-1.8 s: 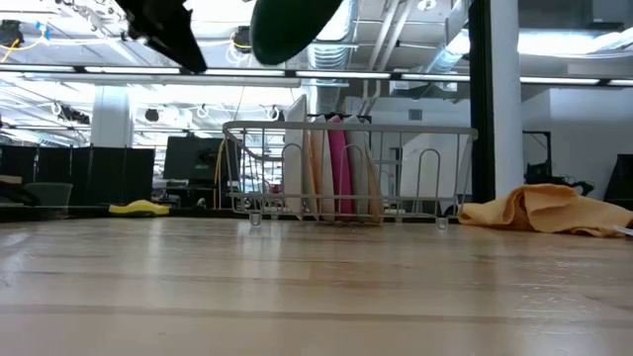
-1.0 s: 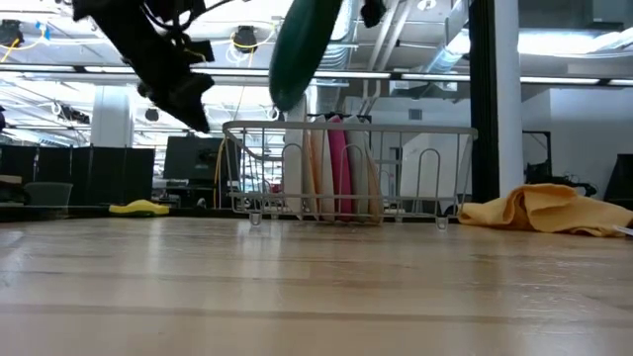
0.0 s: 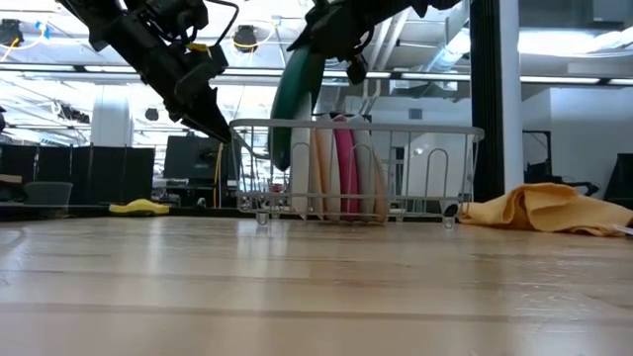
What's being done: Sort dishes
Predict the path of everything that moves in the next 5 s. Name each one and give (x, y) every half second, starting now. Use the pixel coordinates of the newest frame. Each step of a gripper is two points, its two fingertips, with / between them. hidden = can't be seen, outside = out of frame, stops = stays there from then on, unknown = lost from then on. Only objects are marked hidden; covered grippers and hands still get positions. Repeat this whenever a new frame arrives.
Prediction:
green plate: (296, 106) (294, 118) (297, 139) (297, 144) (294, 133) (296, 148) (296, 148) (296, 148) (292, 150) stops
left gripper: (230, 140)/(226, 140) (235, 136)/(231, 136) (235, 136)/(231, 136) (235, 136)/(231, 136) (235, 136)/(231, 136) (235, 136)/(231, 136) (237, 116)/(232, 118) (283, 68)/(279, 69) (282, 96)/(278, 96) (281, 123)/(276, 123) (269, 82)/(264, 82)
right gripper: (287, 50)/(307, 58) (286, 59)/(307, 63) (290, 80)/(311, 78) (293, 76)/(311, 81) (286, 39)/(307, 61) (301, 40)/(316, 66) (344, 0)/(355, 8) outside outside outside outside

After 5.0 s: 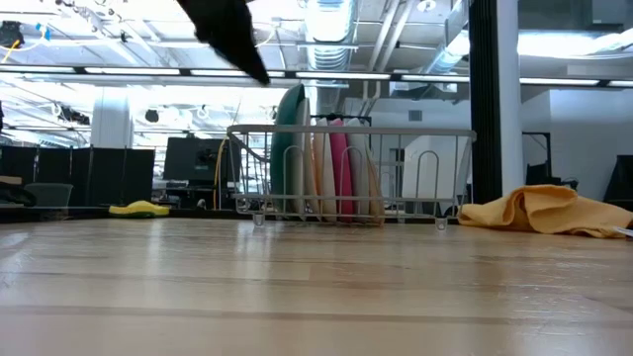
left gripper: (269, 82)/(264, 82) (244, 59)/(241, 62) (227, 54)/(224, 58) (222, 80)/(219, 84) (211, 103)/(208, 108) (193, 107)/(190, 112) (185, 91)/(182, 95) (184, 92)/(182, 96) (184, 92)/(182, 96) (180, 86)/(178, 90) (172, 77)/(170, 81)
right gripper: outside outside outside (495, 31)/(498, 35) (493, 64)/(495, 68) (491, 85)/(493, 89) (492, 90)/(494, 94) (497, 92)/(499, 96) stops

